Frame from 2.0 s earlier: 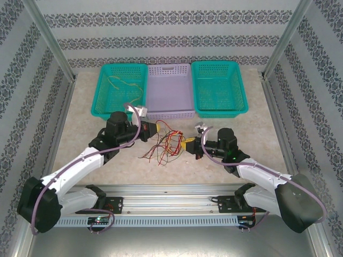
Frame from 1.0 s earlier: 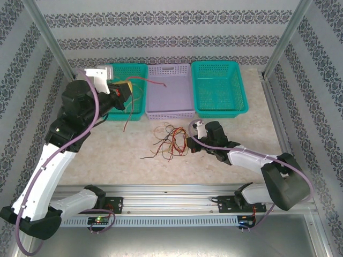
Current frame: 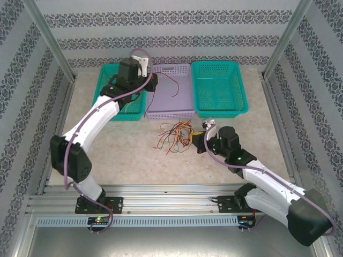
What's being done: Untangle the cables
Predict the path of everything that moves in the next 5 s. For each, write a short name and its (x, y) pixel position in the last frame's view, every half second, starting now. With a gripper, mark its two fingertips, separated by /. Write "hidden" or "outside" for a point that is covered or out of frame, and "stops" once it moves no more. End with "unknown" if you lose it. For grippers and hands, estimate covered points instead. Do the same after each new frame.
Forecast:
red cable: (162, 89) (166, 90) (170, 91) stops
yellow cable: (180, 133) (182, 133) (183, 132) (183, 126) (181, 125) (176, 132) (176, 132) (176, 132) (176, 132) (177, 132) (179, 132)
robot's left gripper: (156, 77)/(156, 77) (169, 79)/(169, 79) (164, 82)/(175, 82) (157, 85)/(169, 85) (164, 120)/(173, 120) (166, 118)/(173, 119) (170, 126)/(174, 128) (167, 123)/(172, 125) (167, 124)/(172, 126) (170, 126)/(170, 126) (164, 120)/(164, 120)

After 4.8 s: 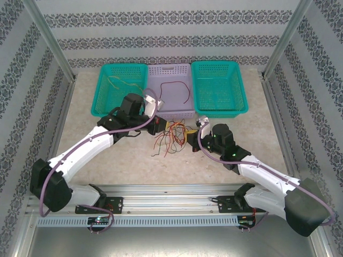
red cable: (175, 136) (181, 134) (177, 134) (174, 135) (173, 138) (170, 140) (166, 141) (163, 141) (160, 141) stops
red cable: (173, 134) (180, 134) (178, 133) (175, 133) (173, 136) (169, 139) (165, 141) (162, 140) (160, 138) (162, 139) (165, 137)
yellow cable: (177, 133) (183, 131) (181, 131) (178, 132) (176, 134) (172, 138) (167, 139) (165, 139) (162, 138) (163, 138) (164, 135)
yellow cable: (171, 133) (175, 132) (172, 132) (171, 133) (169, 135) (165, 137) (161, 138) (160, 138) (156, 137) stops
black cable: (170, 139) (171, 135) (170, 135) (169, 137) (167, 137) (165, 137) (163, 137) (161, 137) (160, 135) (158, 134) (155, 134)
black cable: (173, 140) (179, 138) (176, 138) (173, 139) (172, 141) (170, 142) (167, 142) (166, 142) (163, 141) (160, 141) (155, 145)
robot's left gripper: (168, 124)/(168, 124) (159, 119)/(159, 119) (154, 139)/(160, 140) (155, 142)/(162, 143) (159, 138)/(159, 138) (157, 132)/(157, 132) (156, 132)/(156, 132) stops
robot's right gripper: (186, 134)/(186, 134) (192, 133)/(192, 133) (189, 133)/(189, 133) (186, 133)/(186, 133) (185, 135)/(185, 135) (182, 136)/(188, 134) (178, 134)/(183, 132) (171, 140)/(175, 138) (157, 146)/(163, 143) (155, 136)/(161, 133) (161, 132)/(161, 132)

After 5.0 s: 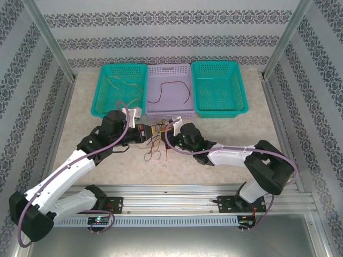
red cable: (160, 139) (166, 132) (175, 124) (182, 122) (188, 123) (192, 124) (190, 137) (168, 143) (168, 145) (169, 144) (168, 135)
red cable: (165, 137) (174, 131) (183, 124) (192, 123) (200, 125) (204, 126) (203, 134) (176, 139) (176, 142) (176, 140) (182, 126)
yellow cable: (164, 135) (171, 131) (187, 128) (197, 128) (204, 128) (207, 129) (200, 140) (182, 146) (182, 148) (182, 146) (181, 132)
yellow cable: (154, 137) (155, 134) (163, 132) (167, 131) (168, 131) (171, 128) (172, 149) (155, 162) (159, 163) (163, 163) (166, 157)
black cable: (155, 134) (146, 124) (146, 119) (145, 116) (143, 114) (144, 114) (148, 134) (143, 139) (146, 139) (150, 138) (150, 135)
black cable: (155, 145) (156, 136) (169, 133) (177, 130) (181, 128) (182, 132) (180, 147) (166, 153) (166, 153) (168, 152) (167, 148)
robot's left gripper: (154, 131)/(154, 131) (134, 118)/(134, 118) (122, 112)/(122, 112) (112, 109)/(112, 109) (102, 108)/(102, 108) (103, 109)/(103, 109) (123, 122)/(123, 122) (133, 127)/(133, 127) (140, 126)/(140, 126) (140, 125)/(140, 125) (135, 127)/(135, 127)
robot's right gripper: (161, 132)/(161, 132) (177, 125)/(177, 125) (202, 124)/(202, 124) (214, 124)/(214, 124) (221, 127)/(221, 127) (227, 127)/(227, 127) (219, 131)/(225, 133) (204, 124)/(215, 126) (165, 137)/(175, 138) (152, 133)/(160, 137) (178, 120)/(178, 120)

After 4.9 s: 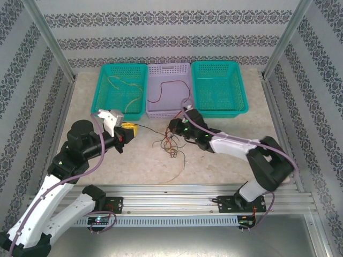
red cable: (173, 133) (149, 144) (125, 156) (112, 163) (136, 153) (148, 150) (150, 153) (150, 154) (150, 154) (150, 156) (149, 158)
red cable: (179, 125) (196, 127) (213, 129) (220, 133) (194, 141) (189, 139) (192, 134) stops
yellow cable: (178, 132) (193, 132) (209, 133) (215, 137) (192, 146) (193, 143) (204, 137) stops
yellow cable: (171, 157) (143, 157) (114, 157) (100, 154) (136, 140) (156, 135) stops
black cable: (153, 135) (136, 132) (119, 129) (112, 124) (142, 117) (155, 120) (157, 124) stops
black cable: (173, 148) (146, 149) (120, 150) (107, 148) (143, 136) (162, 134) stops
teal plastic basket: (219, 89) (223, 88) (228, 87) (232, 87) (232, 87) (232, 87) (232, 87) (232, 87) (226, 87) stops
robot's left gripper: (137, 127)/(137, 127) (123, 127)/(123, 127) (96, 113)/(96, 113) (111, 108)/(111, 108) (135, 104)/(135, 104) (143, 110)/(143, 110) (145, 113)/(145, 113) stops
robot's right gripper: (169, 124)/(169, 124) (205, 112)/(206, 112) (233, 119)/(233, 119) (217, 126)/(217, 126) (189, 138)/(191, 138) (184, 120)/(196, 121) (215, 95)/(227, 100) (204, 90)/(215, 94) (190, 83)/(201, 87) (184, 78)/(196, 78) (173, 140)/(185, 135)

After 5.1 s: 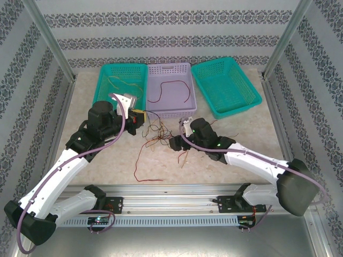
red cable: (148, 158) (148, 158) (155, 153) (161, 148) (170, 140) (182, 133) (197, 127) (213, 125) (215, 126) (194, 103) (175, 81)
red cable: (192, 134) (192, 134) (195, 135) (198, 136) stops
yellow cable: (155, 135) (155, 135) (157, 135) (158, 135) (163, 133) (168, 136) (170, 142) (152, 144) (111, 149) (128, 139) (129, 139)
black cable: (156, 124) (156, 124) (154, 123) (152, 121) (151, 118) (146, 112) (139, 109) (129, 111) (116, 119) (142, 123) (145, 125)
black cable: (161, 134) (161, 134) (163, 134) (164, 134) (166, 132) (167, 133) (169, 136) (152, 137) (115, 144) (129, 143) (129, 143)
robot's left gripper: (146, 113)/(146, 113) (146, 113)/(146, 113) (146, 114)/(146, 114) (136, 112)/(136, 112) (131, 110)/(131, 110) (114, 100)/(114, 100) (109, 99)/(109, 99) (95, 96)/(95, 96) (113, 102)/(113, 102) (133, 111)/(133, 111) (137, 113)/(137, 113)
robot's right gripper: (170, 140)/(182, 135) (166, 136)/(174, 132) (170, 134)/(170, 134) (186, 134)/(186, 134) (199, 131)/(199, 131) (225, 132)/(225, 132) (236, 134)/(236, 134) (260, 138)/(260, 138) (256, 125)/(256, 125) (235, 92)/(235, 92) (210, 63)/(210, 63)

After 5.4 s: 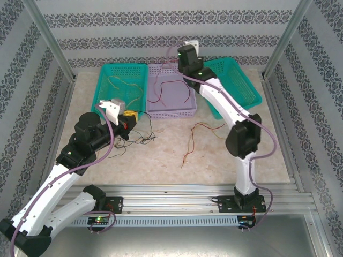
red cable: (166, 79) (160, 87) (162, 90) (165, 93) (168, 94) (171, 96) stops
yellow cable: (129, 139) (129, 139) (129, 139) (129, 139) (129, 139) (129, 139) (133, 140) (137, 146) (139, 150) stops
black cable: (145, 125) (145, 125) (145, 125) (145, 125) (145, 125) (145, 125) (152, 121) (159, 117) (163, 113) (164, 108) (166, 108)
black cable: (129, 143) (129, 143) (129, 143) (129, 143) (129, 143) (129, 143) (132, 143) (137, 145) (142, 145) stops
robot's left gripper: (137, 114)/(137, 114) (137, 114)/(137, 114) (137, 114)/(137, 114) (137, 114)/(137, 114) (138, 114)/(138, 114) (138, 114)/(138, 114) (144, 111)/(144, 111) (156, 106)/(156, 106) (151, 98)/(151, 98) (156, 93)/(156, 93) (155, 92)/(155, 92)
robot's right gripper: (192, 60)/(192, 60) (182, 75)/(182, 75) (181, 86)/(181, 86) (178, 88)/(182, 87) (173, 81)/(182, 80) (170, 91)/(180, 90) (164, 127)/(173, 124) (164, 138)/(171, 133) (170, 140)/(177, 133) (157, 155)/(164, 146) (144, 145)/(154, 139)

